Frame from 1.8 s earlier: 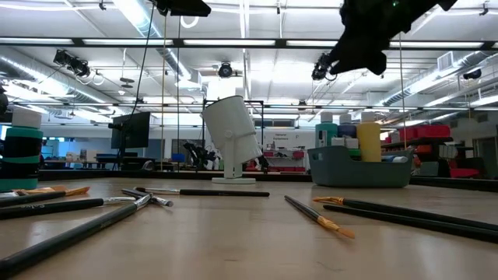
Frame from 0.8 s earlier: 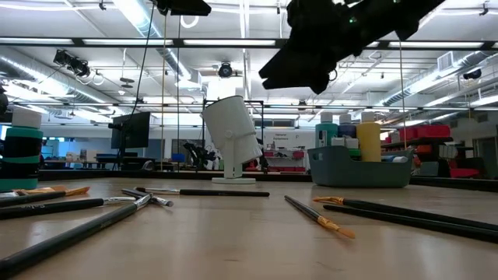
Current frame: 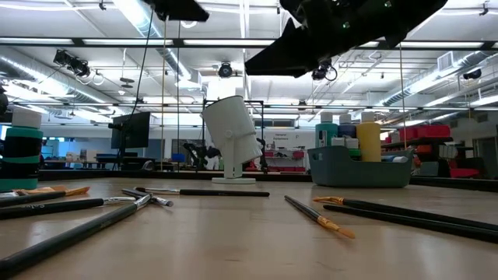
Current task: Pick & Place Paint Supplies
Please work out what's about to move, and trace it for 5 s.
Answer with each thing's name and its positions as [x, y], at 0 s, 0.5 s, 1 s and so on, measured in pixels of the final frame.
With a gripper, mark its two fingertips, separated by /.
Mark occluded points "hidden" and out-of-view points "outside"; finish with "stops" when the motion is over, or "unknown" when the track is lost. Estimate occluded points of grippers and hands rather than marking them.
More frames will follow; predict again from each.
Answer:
teal paint bottle with black bands: [21, 151] [21, 151] [21, 151] [21, 151] [21, 151] [21, 151] [21, 151] [17, 150] [7, 151] [58, 138] [124, 122]
robot's left gripper: [205, 21]/[207, 18] [135, 83]/[135, 78] [100, 79]/[94, 67] [94, 73]/[88, 62] [81, 84]/[74, 75] [58, 117]/[48, 111] [54, 130]/[43, 123] [36, 130]/[23, 120] [19, 130]/[3, 121] [7, 129]/outside [79, 102]/[67, 93]
robot's right gripper: [246, 67]/[247, 71] [257, 96]/[257, 98] [258, 99]/[259, 101] [258, 98]/[259, 102] [258, 98]/[259, 102] [258, 98]/[259, 101] [258, 98]/[259, 101] [258, 98]/[259, 101] [258, 98]/[259, 101] [258, 98]/[259, 101] [246, 74]/[249, 81]

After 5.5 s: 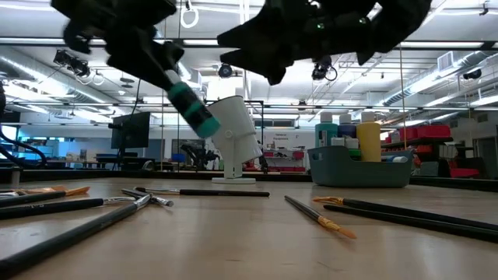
teal paint bottle with black bands: [190, 105] [235, 90] [253, 86] [273, 104] [309, 97] [332, 111] [332, 130] [328, 139] [328, 144] stops
robot's left gripper: [183, 88]/[172, 86] [231, 80]/[222, 85] [244, 67]/[236, 72] [252, 52]/[245, 59] [230, 23]/[233, 24] [229, 35]/[232, 35] [229, 35]/[232, 35] [228, 38]/[231, 38] [228, 39]/[230, 39] [228, 39]/[230, 39] [228, 39]/[232, 35]
robot's right gripper: [219, 40]/[222, 58] [229, 69]/[231, 85] [238, 85]/[239, 95] [254, 109]/[257, 113] [299, 82]/[305, 82] [319, 116]/[326, 118] [316, 133]/[323, 134] [312, 133]/[320, 134] [311, 129]/[321, 130] [317, 67]/[318, 71] [433, 52]/[411, 72]

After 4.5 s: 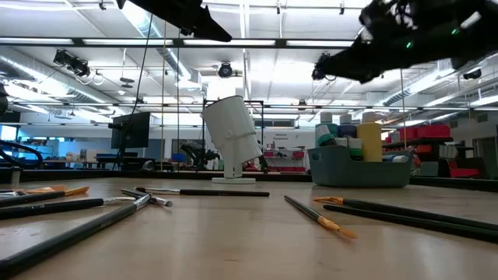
red paint bottle with black bands: hidden hidden hidden hidden hidden hidden [424, 120] [361, 117] [351, 128] [350, 137] [350, 144]
robot's left gripper: [228, 39]/[230, 39] [228, 39]/[232, 35] [227, 41]/[231, 37] [227, 41]/[231, 37] [227, 41]/[231, 36] [227, 40]/[231, 37] [228, 39]/[230, 38] [225, 45]/[227, 45] stops
robot's right gripper: [317, 67]/[318, 71] [433, 52]/[411, 72] outside outside outside outside [437, 91]/[426, 94] [371, 95]/[368, 97] [356, 112]/[354, 114] [359, 125]/[357, 127] [352, 128]/[350, 128]

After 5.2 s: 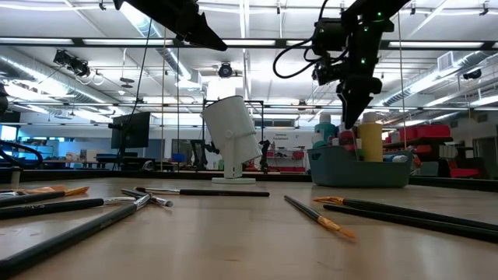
black paintbrush with orange tip: [409, 212] [409, 212] [409, 212] [409, 212] [409, 212] [409, 212] [409, 212] [408, 211] [411, 167] [417, 95] [422, 37]
robot's right gripper: [348, 128]/[346, 126] [359, 122]/[356, 120] [335, 72]/[336, 81] [297, 71]/[296, 87] [320, 109]/[320, 122] [336, 152]/[338, 164] [343, 196]/[343, 199] [323, 197]/[325, 199] [314, 207]/[315, 206] [308, 122]/[308, 122] outside

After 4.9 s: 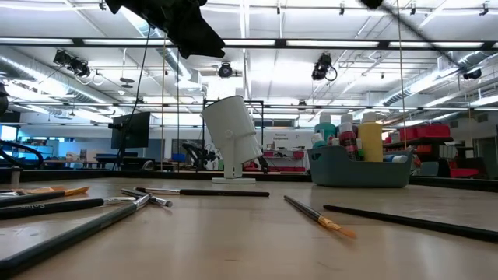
black paintbrush with orange tip: [422, 37] hidden hidden hidden hidden hidden hidden hidden hidden hidden [331, 131]
blue plastic cup: hidden hidden hidden hidden hidden hidden hidden hidden [425, 59] [373, 113] [338, 146]
robot's left gripper: [223, 54]/[223, 46] [227, 49]/[228, 38] [227, 49]/[229, 37] [232, 39]/[236, 27] [232, 39]/[236, 27] [230, 40]/[235, 30] [225, 45]/[232, 38] [228, 42]/[234, 33] [231, 33]/[236, 28] [224, 50]/[228, 47] [223, 53]/[225, 51]
robot's right gripper: outside outside outside outside outside outside outside outside [358, 42]/[358, 43] [310, 110]/[310, 110] [319, 141]/[317, 141]

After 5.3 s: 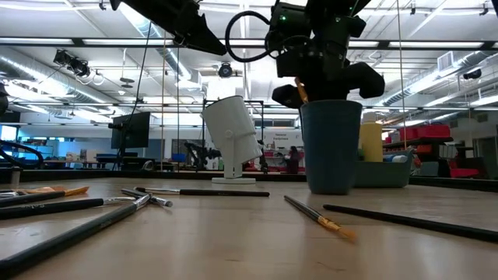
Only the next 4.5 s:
robot's left gripper: [223, 52]/[225, 51] [223, 52]/[225, 51] [223, 52]/[226, 51] [223, 52]/[226, 51] [230, 37]/[233, 36] [232, 35]/[236, 28] [178, 93]/[183, 84] [112, 109]/[120, 103] [70, 155]/[77, 154] [65, 180]/[73, 181]
robot's right gripper: [312, 140]/[307, 140] [315, 134]/[303, 133] [318, 85]/[306, 85] [325, 13]/[313, 28] [335, 10]/[322, 22] [327, 30]/[319, 38] [324, 34]/[317, 40] [324, 34]/[317, 40] [323, 33]/[317, 39] [323, 31]/[316, 33]

